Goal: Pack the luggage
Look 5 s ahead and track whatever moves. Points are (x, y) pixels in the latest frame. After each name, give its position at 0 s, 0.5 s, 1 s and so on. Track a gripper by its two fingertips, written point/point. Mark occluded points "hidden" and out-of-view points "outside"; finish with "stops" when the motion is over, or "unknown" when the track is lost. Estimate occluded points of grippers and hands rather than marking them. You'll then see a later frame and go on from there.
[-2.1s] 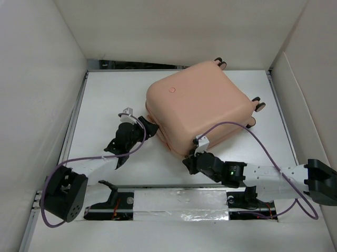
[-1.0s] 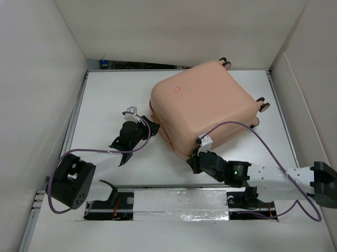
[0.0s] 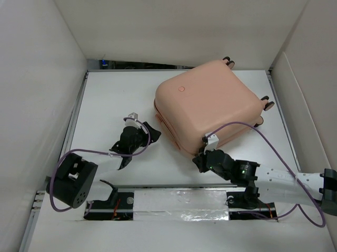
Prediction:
pink hard-shell suitcase: (209, 107) (209, 107) (209, 107) (211, 106) (207, 104) (190, 102) (192, 102) (199, 102) (202, 102) (204, 102) (207, 105)
robot's left gripper: (151, 136)/(160, 132) (156, 136)/(162, 134) (157, 132)/(164, 130) (162, 129)/(167, 128) (164, 130)/(167, 129) (164, 145)/(167, 144) (166, 143)/(170, 141) (166, 136)/(170, 134) (162, 132)/(165, 130) (157, 128)/(160, 126) (168, 135)/(171, 134)
robot's right gripper: (193, 159)/(193, 159) (192, 159)/(192, 159) (193, 158)/(193, 158) (194, 158)/(194, 158) (201, 154)/(201, 154) (208, 144)/(208, 144) (199, 156)/(199, 156) (191, 155)/(191, 155) (185, 154)/(185, 154) (170, 153)/(172, 152) (193, 142)/(198, 138)

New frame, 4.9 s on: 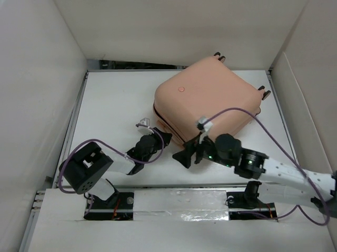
pink hard-shell suitcase: (207, 105) (207, 105) (209, 106) (192, 106) (169, 105) (162, 104) stops
robot's left gripper: (168, 135)/(171, 134) (168, 135)/(171, 134) (173, 140)/(176, 139) (182, 150)/(186, 149) (199, 156)/(200, 156) (176, 150)/(182, 150) (147, 152)/(155, 148) (150, 153)/(158, 150) (150, 150)/(159, 147) stops
robot's right gripper: (173, 153)/(183, 143) (246, 126)/(246, 126) (243, 125)/(244, 125) (228, 103)/(229, 103) (207, 104)/(215, 103) (208, 125)/(208, 125) (186, 148)/(194, 145) (185, 142)/(191, 140) (186, 147)/(193, 145) (184, 145)/(188, 144) (190, 145)/(190, 145)

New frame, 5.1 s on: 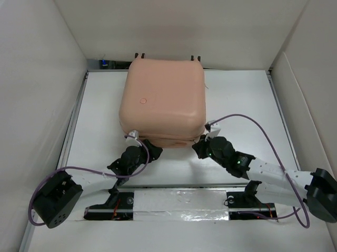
pink hard-shell suitcase: (163, 103) (167, 103) (173, 101) (179, 98) (187, 101) (195, 107) (204, 114) (203, 115) (202, 115) (209, 113) (217, 114)
robot's left gripper: (153, 150)/(161, 148) (153, 146)/(162, 143) (159, 142)/(164, 140) (159, 136)/(162, 134) (163, 136)/(166, 135) (174, 141)/(177, 140) (181, 152)/(187, 155) (161, 152)/(163, 152) (166, 158)/(169, 158) (160, 152)/(170, 152) (155, 102)/(166, 95)
robot's right gripper: (193, 145)/(193, 145) (200, 144)/(200, 144) (198, 146)/(198, 146) (189, 147)/(189, 147) (174, 140)/(174, 140) (171, 140)/(171, 140) (200, 155)/(200, 155) (196, 158)/(196, 158) (180, 160)/(180, 160) (178, 156)/(178, 156) (208, 162)/(208, 162)

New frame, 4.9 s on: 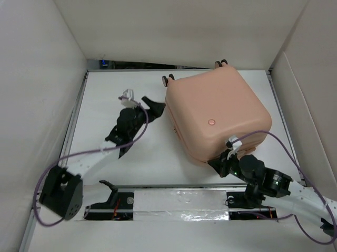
pink hard-shell suitcase: (217, 114) (217, 114) (216, 114) (216, 114) (216, 111) (217, 110) (218, 110) (197, 107) (174, 106) (176, 107) (175, 110)
robot's left gripper: (152, 110)/(163, 104) (160, 86)/(171, 78) (169, 79)/(178, 71) (167, 75)/(168, 74) (163, 84)/(170, 77) (173, 75)/(182, 67) (178, 70)/(183, 65) (154, 79)/(158, 73) (116, 104)/(117, 96) (114, 106)/(115, 98) (125, 106)/(128, 99)
robot's right gripper: (208, 161)/(208, 161) (206, 162)/(206, 162) (204, 162)/(204, 162) (204, 161)/(204, 161) (204, 153)/(204, 153) (204, 154)/(204, 154) (205, 155)/(205, 155) (205, 153)/(205, 153) (202, 139)/(202, 139) (205, 137)/(205, 137) (203, 158)/(203, 158)

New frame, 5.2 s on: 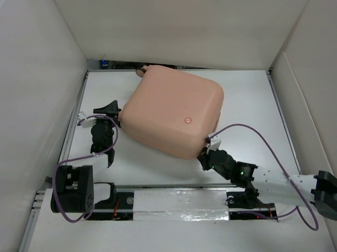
pink hard-shell suitcase: (173, 111) (173, 113) (173, 116) (171, 107) (169, 103) (168, 103) (168, 103) (171, 101) (183, 99) (189, 96) (193, 93)
robot's left gripper: (115, 109)/(117, 101) (115, 108)/(117, 100) (115, 106)/(117, 99) (112, 105)/(117, 95) (113, 122)/(120, 114) (124, 92)/(131, 87) (165, 137)/(173, 139) (157, 138)/(168, 137) (166, 136)/(177, 135) (165, 133)/(175, 131) (167, 134)/(178, 132)
robot's right gripper: (196, 158)/(196, 158) (197, 162)/(197, 162) (197, 164)/(197, 164) (200, 150)/(200, 150) (208, 138)/(208, 138) (204, 141)/(204, 141) (204, 141)/(204, 141) (208, 141)/(208, 141) (203, 149)/(203, 149) (197, 149)/(197, 149) (179, 137)/(179, 137)

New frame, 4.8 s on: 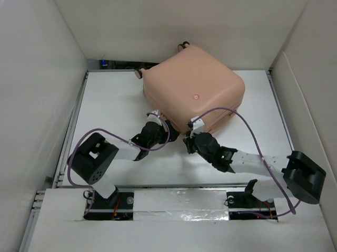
pink hard-shell suitcase: (193, 91) (193, 97) (191, 102) (191, 102) (190, 103) (190, 104) (180, 103) (205, 108) (211, 108) (215, 112) (217, 113)
robot's left gripper: (169, 134)/(179, 132) (145, 111)/(156, 105) (132, 73)/(143, 62) (129, 83)/(142, 73) (139, 80)/(149, 70) (138, 80)/(143, 74) (125, 104)/(129, 97) (157, 116)/(162, 112) (159, 119)/(171, 115) (150, 74)/(164, 69) (151, 78)/(162, 81)
robot's right gripper: (182, 140)/(182, 140) (181, 143)/(181, 143) (176, 153)/(176, 153) (176, 153)/(176, 153) (176, 153)/(176, 153) (180, 154)/(180, 154) (190, 146)/(190, 146) (171, 145)/(171, 145) (171, 145)/(171, 145) (181, 153)/(181, 153) (190, 155)/(190, 155)

